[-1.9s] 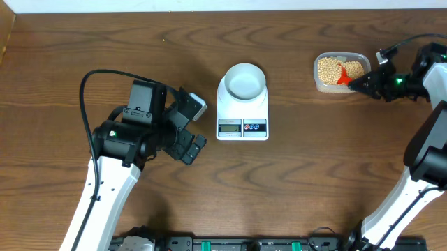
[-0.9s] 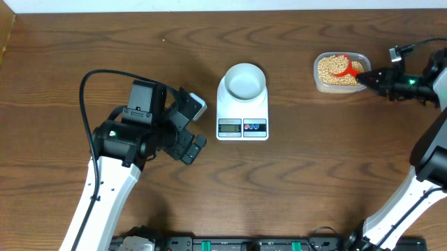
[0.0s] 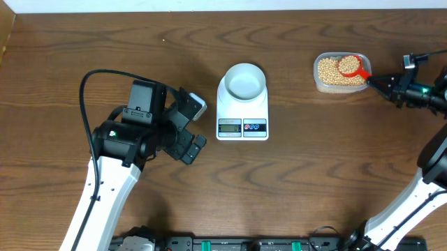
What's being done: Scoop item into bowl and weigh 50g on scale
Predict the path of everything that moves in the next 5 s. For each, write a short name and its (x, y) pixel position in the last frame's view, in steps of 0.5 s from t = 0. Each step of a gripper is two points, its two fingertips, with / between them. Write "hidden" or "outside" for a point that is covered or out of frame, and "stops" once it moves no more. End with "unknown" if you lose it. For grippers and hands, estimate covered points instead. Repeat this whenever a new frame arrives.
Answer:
red measuring scoop: (353, 68) (351, 59) (332, 54) (289, 52) (259, 53) (260, 54) (255, 65) (253, 69) stops
robot's right gripper: (368, 79)/(368, 79) (369, 73)/(369, 73) (351, 67)/(351, 67) (304, 62)/(304, 62) (280, 63)/(280, 63) (279, 64)/(279, 64) (272, 77)/(272, 77) stops

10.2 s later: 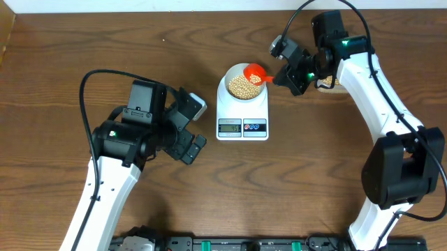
red measuring scoop: (258, 75) (254, 72) (254, 70) (252, 71) (250, 72) (249, 73) (248, 73) (250, 72) (251, 70) stops
robot's right gripper: (275, 80)/(275, 80) (271, 78)/(271, 78) (271, 77)/(271, 77) (269, 77)/(269, 77) (264, 79)/(264, 79) (266, 78)/(266, 78) (267, 78)/(267, 78) (271, 77)/(271, 77) stops

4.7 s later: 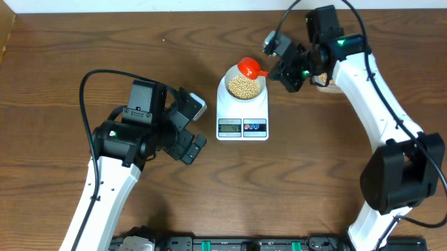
red measuring scoop: (252, 69) (254, 68) (253, 68) (268, 53) (313, 51) (354, 54) hidden hidden hidden (343, 67) (344, 66)
robot's right gripper: (270, 75)/(270, 75) (272, 74)/(272, 74) (269, 75)/(269, 75) (278, 63)/(278, 63) (337, 57)/(337, 57) (356, 68)/(356, 68) (348, 75)/(348, 75) (343, 75)/(343, 75) (352, 75)/(352, 75) (351, 73)/(351, 73) (358, 76)/(358, 76)

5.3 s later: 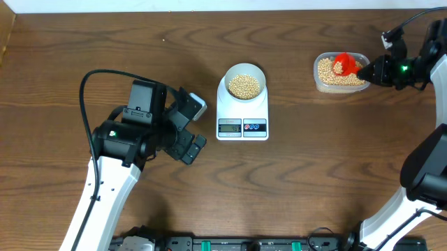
red measuring scoop: (346, 66) (318, 51) (276, 54) (255, 66) (254, 67) (251, 68) (251, 69) (251, 69) (251, 69) (251, 68) (253, 73)
robot's right gripper: (358, 73)/(358, 73) (336, 60)/(336, 60) (287, 62)/(287, 62) (273, 72)/(273, 72) (274, 73)/(274, 73) (271, 75)/(271, 75) (271, 75)/(271, 75) (271, 75)/(271, 75) (271, 75)/(271, 75) (271, 74)/(271, 74) (273, 78)/(273, 78)

